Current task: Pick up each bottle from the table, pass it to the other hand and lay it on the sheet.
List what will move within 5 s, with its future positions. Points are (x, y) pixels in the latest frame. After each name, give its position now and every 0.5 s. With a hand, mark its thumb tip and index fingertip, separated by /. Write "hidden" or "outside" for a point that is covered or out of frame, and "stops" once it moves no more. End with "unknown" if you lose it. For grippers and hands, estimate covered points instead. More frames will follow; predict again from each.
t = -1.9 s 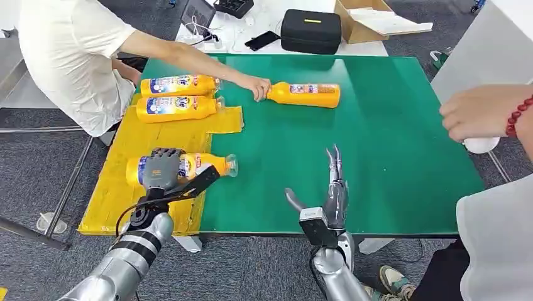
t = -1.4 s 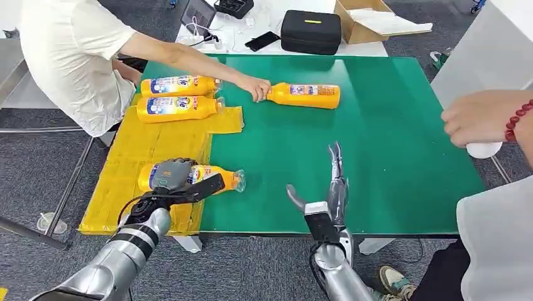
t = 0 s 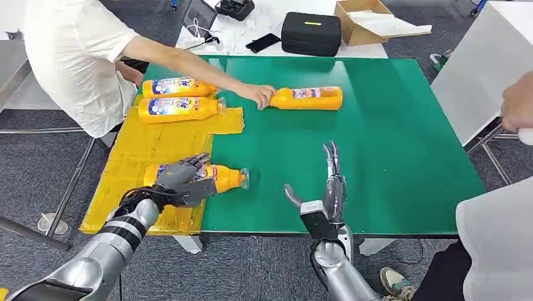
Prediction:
orange plastic bottle: (194, 179) (194, 179) (194, 179) (194, 179) (172, 170) (172, 154) (172, 138) (172, 128) stops
orange plastic bottle: (304, 98) (311, 125) (309, 175) (307, 181) (307, 181) (307, 181) (307, 181) (307, 180) (306, 177) (305, 176) (305, 170)
left robot hand: (197, 190)/(210, 156) (200, 189)/(209, 155) (210, 190)/(217, 150) (237, 204)/(207, 152) (242, 210)/(207, 155) (251, 207)/(215, 153) (260, 205)/(223, 151) (266, 203)/(229, 150) (268, 200)/(230, 147) (269, 198)/(234, 146) (272, 199)/(237, 147)
right robot hand: (286, 185)/(325, 146) (283, 191)/(320, 148) (288, 202)/(314, 158) (323, 210)/(336, 167) (339, 213)/(351, 171) (332, 209)/(344, 166) (325, 205)/(336, 162) (320, 200)/(331, 157) (317, 194)/(329, 154) (318, 191)/(331, 152) (320, 186)/(330, 158)
seated person's right hand: (275, 91)/(268, 106) (282, 121)/(274, 137) (274, 163)/(266, 172) (263, 150)/(268, 158) (197, 161)/(191, 180) (193, 125)/(190, 136) (188, 88)/(190, 91) (184, 65)/(189, 64) (183, 60)/(188, 65) stops
operator's right hand: outside outside outside outside (524, 28)/(506, 13) (508, 32)/(491, 17) (493, 36)/(475, 21) (478, 43)/(460, 29) (463, 53)/(447, 42) (456, 62)/(446, 52) (450, 71)/(441, 57)

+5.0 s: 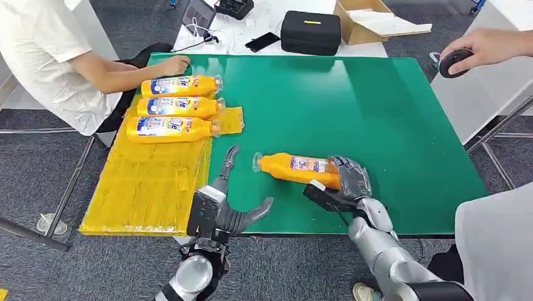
orange plastic bottle: (305, 170) (305, 168) (302, 165) (298, 161) (287, 160) (272, 163) (260, 164) (251, 162) (240, 160) (230, 161) (222, 160)
left robot hand: (272, 199)/(237, 147) (272, 199)/(238, 148) (269, 202)/(236, 155) (256, 207)/(227, 174) (257, 202)/(232, 173) (262, 195)/(238, 172) (261, 187)/(237, 170) (253, 176)/(229, 165) (252, 169)/(227, 164) (251, 167)/(222, 163) (246, 164)/(214, 161)
right robot hand: (320, 186)/(330, 158) (321, 185)/(330, 158) (321, 185)/(328, 159) (318, 183)/(325, 160) (308, 184)/(316, 162) (294, 186)/(299, 163) (282, 188)/(287, 162) (274, 190)/(279, 160) (261, 192)/(269, 159) (251, 193)/(260, 159) (247, 196)/(259, 159)
operator's left hand: outside outside outside outside (532, 112)/(526, 103) (532, 99)/(510, 91) (532, 90)/(510, 79) (528, 77)/(523, 70) (524, 64)/(520, 66) (525, 68)/(523, 62) outside
operator's right hand: (450, 71)/(441, 57) (458, 60)/(446, 53) (471, 38)/(457, 37) (475, 42)/(459, 40) (476, 46)/(459, 44) (487, 46)/(468, 44) (495, 48)/(474, 46) (505, 56)/(479, 53) (519, 65)/(491, 65) (523, 76)/(494, 77) (530, 82)/(495, 79)

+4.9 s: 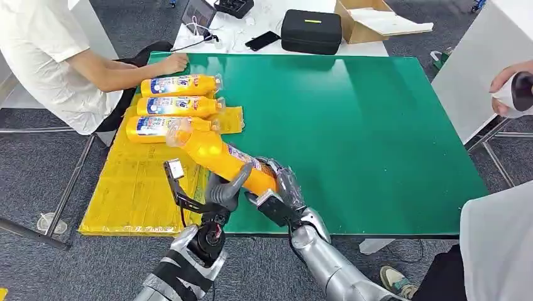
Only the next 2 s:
orange plastic bottle: (226, 160) (207, 157) (191, 154) (191, 162) (189, 174)
left robot hand: (249, 165)/(218, 161) (232, 161)/(199, 158) (219, 162)/(177, 159) (206, 173)/(174, 157) (194, 184)/(180, 158)
right robot hand: (247, 194)/(257, 158) (248, 203)/(266, 162) (273, 193)/(292, 153) (323, 180)/(345, 141) (339, 175)/(369, 137)
operator's left hand: outside outside (512, 81)/(496, 86) (467, 94)/(449, 99) (435, 104)/(417, 108)
operator's right hand: (530, 88)/(491, 87) (530, 56)/(510, 45) outside outside outside

